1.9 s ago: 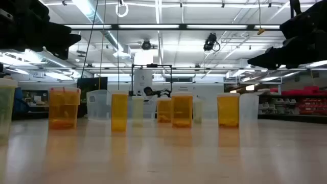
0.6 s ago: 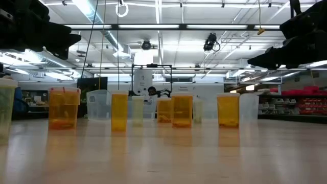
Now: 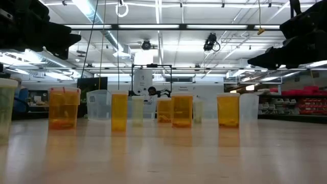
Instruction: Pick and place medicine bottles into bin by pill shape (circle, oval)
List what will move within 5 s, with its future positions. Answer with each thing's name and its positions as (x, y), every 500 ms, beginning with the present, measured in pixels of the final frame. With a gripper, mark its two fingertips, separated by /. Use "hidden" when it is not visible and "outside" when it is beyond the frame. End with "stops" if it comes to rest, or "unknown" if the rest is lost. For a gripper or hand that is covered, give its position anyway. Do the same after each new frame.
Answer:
robot's left gripper: (81, 38)/(72, 31) (81, 37)/(72, 28) (85, 30)/(79, 20) (87, 33)/(80, 24) (90, 45)/(84, 38) (94, 52)/(91, 48) (94, 52)/(90, 47) (91, 49)/(85, 42) (91, 52)/(85, 45) (89, 59)/(84, 53) (91, 55)/(87, 48)

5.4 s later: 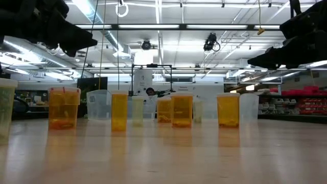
robot's left gripper: (98, 43)/(93, 37) (101, 25)/(96, 18) (97, 14)/(91, 6) (94, 7)/outside (103, 29)/(100, 24) (116, 45)/(115, 41) (129, 59)/(129, 55) (142, 74)/(145, 71) (141, 91)/(144, 89) (140, 91)/(145, 88) (147, 84)/(153, 81)

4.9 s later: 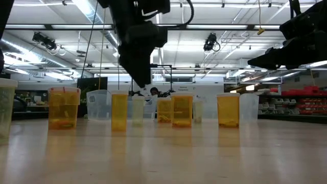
slim pale yellow pill bottle: (137, 111) (137, 111) (137, 111) (137, 111) (138, 111) (139, 103) (143, 81) (141, 84) (136, 97) (138, 100) (138, 109)
robot's left gripper: (142, 86)/(148, 83) (143, 96)/(147, 96) (141, 96)/(145, 97) (138, 109)/(140, 112) (137, 115)/(138, 118) (137, 114)/(138, 115) (143, 87)/(145, 87) (140, 89)/(142, 89) (135, 100)/(137, 101) (137, 108)/(140, 109) (136, 113)/(139, 114)

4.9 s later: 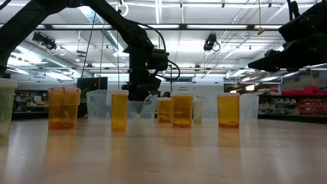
robot's left gripper: (136, 112)/(139, 113) (135, 112)/(141, 114) (135, 111)/(140, 113) (139, 99)/(145, 101) (142, 90)/(148, 92) (150, 84)/(157, 85) (170, 81)/(177, 79) (191, 92)/(200, 90) (195, 92)/(203, 90) (194, 106)/(201, 106) (195, 107)/(201, 108)

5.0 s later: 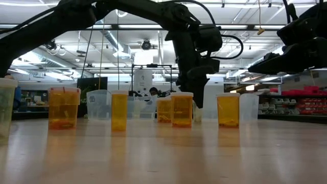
small pale yellow pill bottle: (197, 111) (197, 111) (192, 91) (181, 78) (168, 74) (155, 69) (150, 71) (143, 77) (140, 91) (135, 105) (135, 107)
robot's left gripper: (195, 107)/(201, 108) (196, 106)/(198, 106) (192, 91)/(194, 90) (177, 70)/(179, 69) (157, 66)/(158, 67) (155, 67)/(156, 67) (155, 66)/(157, 67) (145, 71)/(147, 73) (140, 90)/(142, 91) (133, 104)/(135, 106) (135, 105)/(138, 106)

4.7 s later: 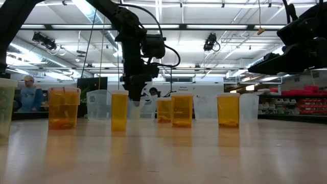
robot's left gripper: (135, 105)/(137, 106) (135, 105)/(138, 106) (134, 103)/(138, 105) (141, 89)/(145, 89) (139, 83)/(142, 80) (113, 71)/(115, 63) (27, 53)/(7, 36) outside outside outside outside

